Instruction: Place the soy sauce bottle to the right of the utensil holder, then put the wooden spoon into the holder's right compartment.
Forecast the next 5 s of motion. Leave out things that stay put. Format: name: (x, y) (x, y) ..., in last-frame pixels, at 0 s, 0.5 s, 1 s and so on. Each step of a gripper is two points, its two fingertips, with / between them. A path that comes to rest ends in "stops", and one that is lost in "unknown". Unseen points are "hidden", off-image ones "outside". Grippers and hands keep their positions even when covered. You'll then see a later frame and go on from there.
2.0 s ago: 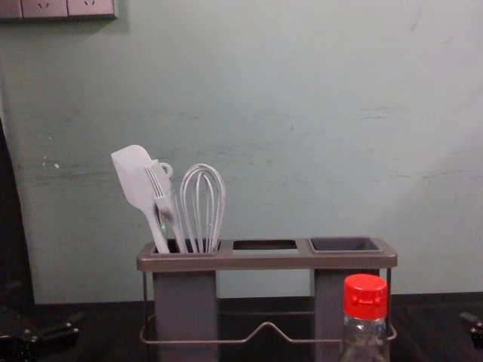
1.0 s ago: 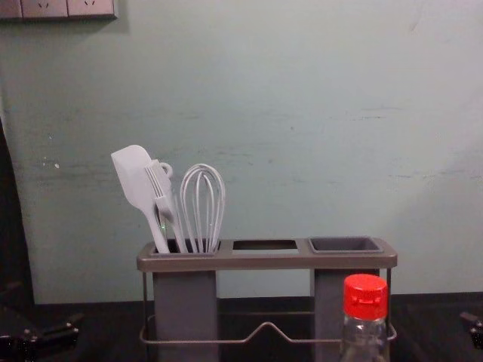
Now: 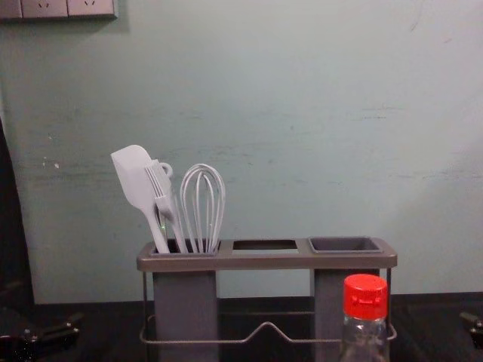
right gripper: (464, 319)/(481, 287) (468, 305)/(481, 275) (481, 286)/(481, 257) outside (421, 339)/(457, 293) (395, 345)/(432, 299) (354, 347)/(394, 299) (333, 329)/(373, 286) (324, 323)/(365, 282) (318, 317)/(357, 280) (327, 309)/(351, 284)

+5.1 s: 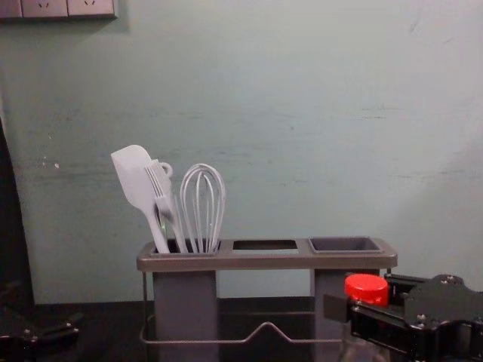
soy sauce bottle with red cap: (365, 332) (371, 327) (410, 321) (450, 314) (479, 308) (463, 304) (448, 300) (437, 301) (434, 305) stops
right gripper: (328, 308)/(350, 284) (332, 301)/(356, 278) (386, 274)/(401, 255) (439, 247)/(447, 232) (477, 226)/(479, 214) (452, 231)/(461, 220) (427, 236)/(443, 225) (412, 242)/(431, 232) (407, 248)/(427, 237) (408, 250)/(428, 239) (405, 253)/(431, 237)

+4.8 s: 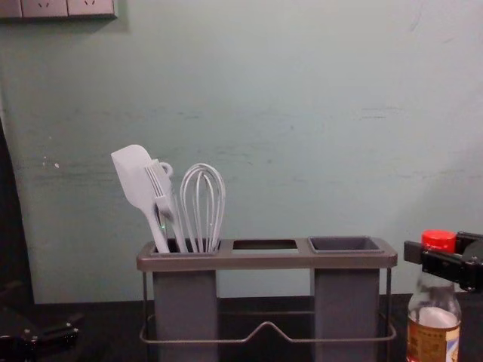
right gripper: (408, 251)/(427, 239) (400, 255)/(437, 234) (406, 248)/(448, 224) (383, 253)/(422, 221) (360, 257)/(397, 218) (354, 286)/(390, 253) (373, 349)/(411, 344) (323, 360)/(358, 360) (273, 360)/(307, 360) (252, 360)/(285, 360) (241, 360)/(273, 360)

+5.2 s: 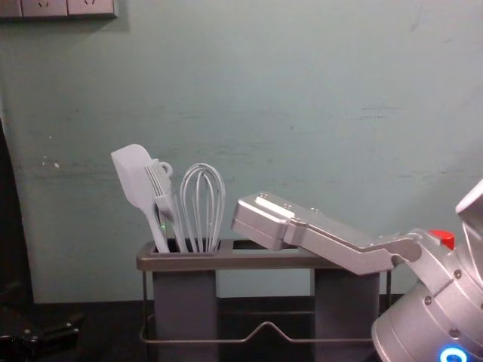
wooden spoon: hidden hidden hidden hidden hidden hidden (249, 356) (285, 262) (321, 169) (324, 112) (311, 107)
right gripper: (238, 360)/(269, 360) (234, 360)/(264, 360) (235, 360)/(260, 360) (235, 360)/(255, 360) (235, 360)/(252, 360) (232, 360)/(253, 360) (230, 360)/(253, 360) (251, 245)/(277, 233) (271, 128)/(301, 104) (273, 65)/(302, 43) (266, 67)/(292, 49)

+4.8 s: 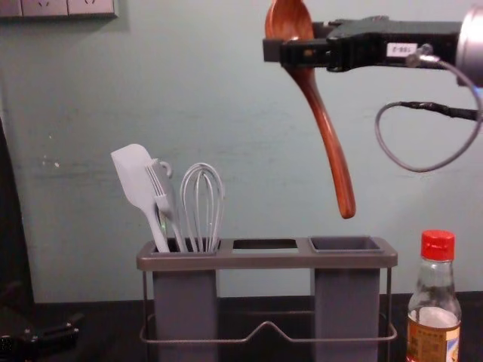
wooden spoon: (312, 92) (310, 130) (314, 152) (333, 157) (342, 173) (345, 196) (339, 225) (339, 242) (356, 247) (361, 247) (361, 247)
right gripper: (267, 50)/(293, 32) (265, 92)/(290, 73) (268, 117)/(292, 97) (297, 121)/(322, 102) (316, 139)/(342, 117) (326, 163)/(354, 139) (320, 194)/(350, 169) (317, 202)/(352, 173) (317, 202)/(356, 171) (338, 172)/(383, 137) (386, 176)/(446, 137)

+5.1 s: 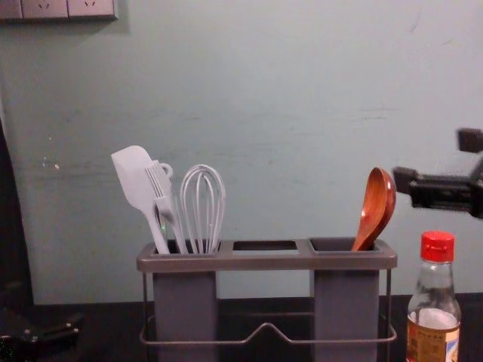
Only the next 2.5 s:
right gripper: (397, 179)/(460, 140) (450, 267)/(481, 232) (457, 305)/(481, 273) (451, 312)/(481, 280) stops

